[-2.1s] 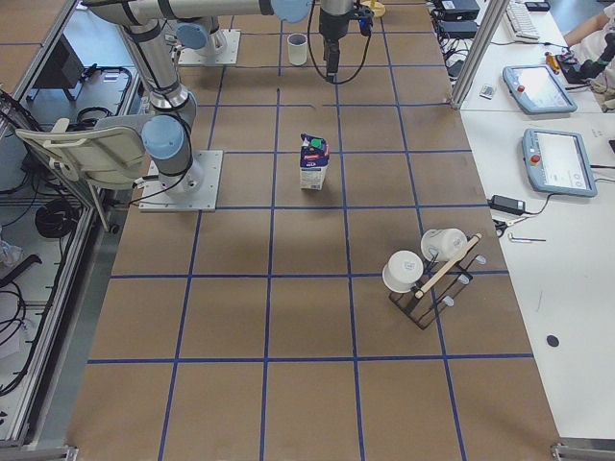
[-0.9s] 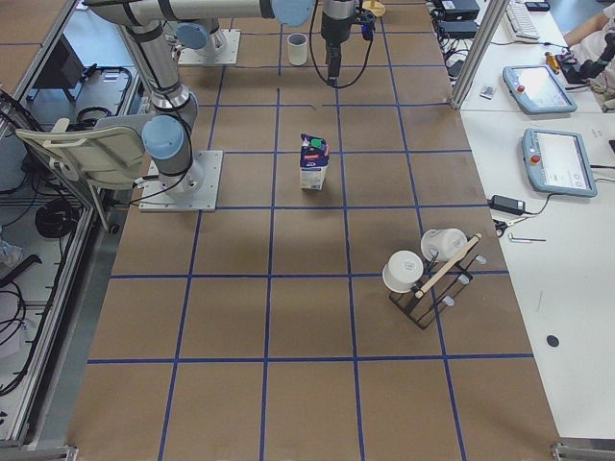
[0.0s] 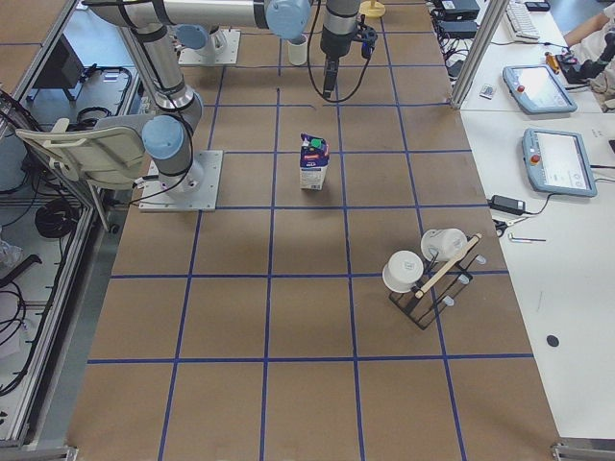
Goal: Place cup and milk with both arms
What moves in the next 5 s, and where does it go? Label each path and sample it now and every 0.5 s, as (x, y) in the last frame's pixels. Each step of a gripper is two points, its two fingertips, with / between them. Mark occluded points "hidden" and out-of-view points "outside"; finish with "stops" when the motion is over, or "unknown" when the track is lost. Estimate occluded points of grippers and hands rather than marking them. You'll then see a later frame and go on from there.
blue and white milk carton: (313, 162) (313, 162) (313, 162) (313, 162) (313, 162) (314, 162) (317, 161) (320, 161) (323, 153) (326, 140) (329, 128)
right gripper: (327, 98)/(327, 91) (327, 110)/(327, 102) (326, 124)/(326, 117) (321, 147)/(321, 138) (320, 156)/(320, 146) (320, 161)/(320, 151) (323, 157)/(323, 149) (325, 153)/(325, 146) (328, 142)/(328, 136) (331, 127)/(331, 121) (334, 112)/(334, 106)
left gripper: outside outside outside (297, 41)/(297, 36) (295, 46)/(295, 40) (296, 49)/(296, 45) (306, 46)/(306, 41) (317, 42)/(317, 38) outside outside outside

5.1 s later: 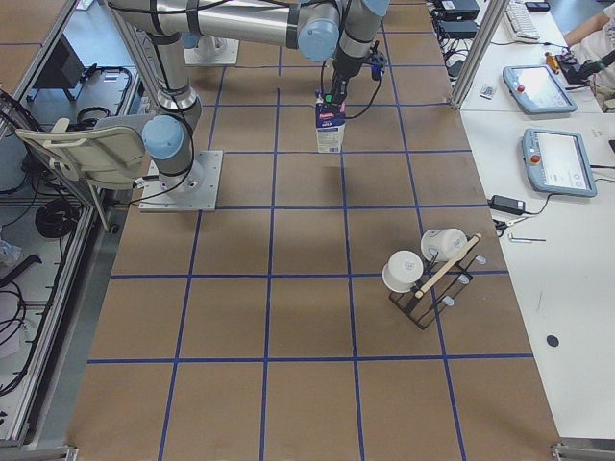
blue and white milk carton: (330, 124) (331, 122) (332, 119) (329, 112) (327, 105) (325, 101) (322, 101) stops
right gripper: (335, 108)/(335, 102) (336, 105)/(336, 100) (337, 102)/(337, 96) (334, 95)/(334, 90) (332, 88)/(332, 83) (330, 85)/(330, 80) (328, 85)/(328, 80) (326, 85)/(326, 81) (329, 84)/(329, 79) (335, 82)/(335, 77) (342, 80)/(342, 74)

